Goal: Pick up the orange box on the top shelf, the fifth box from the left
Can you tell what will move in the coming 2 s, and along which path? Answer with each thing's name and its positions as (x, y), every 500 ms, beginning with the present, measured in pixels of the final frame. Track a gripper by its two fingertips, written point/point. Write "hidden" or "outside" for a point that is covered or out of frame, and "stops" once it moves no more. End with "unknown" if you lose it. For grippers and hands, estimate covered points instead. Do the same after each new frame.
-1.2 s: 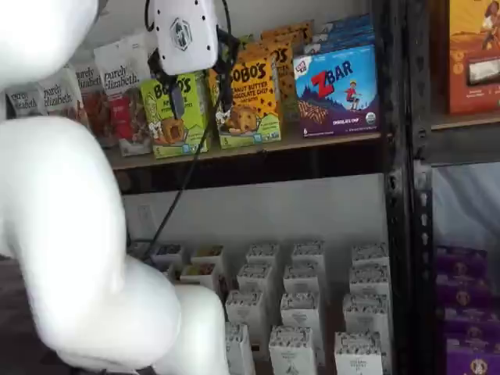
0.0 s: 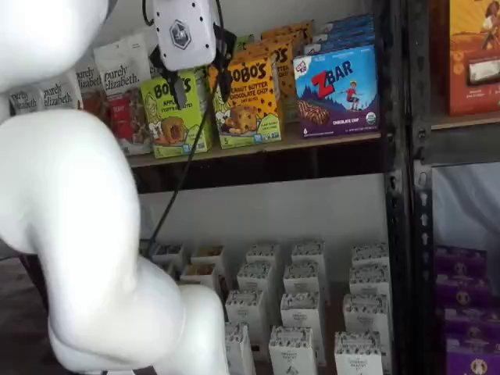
gripper: (185, 103)/(227, 97) (195, 87)/(233, 77) (195, 79)/(233, 71) (198, 74)/(236, 68) (205, 75)/(243, 70)

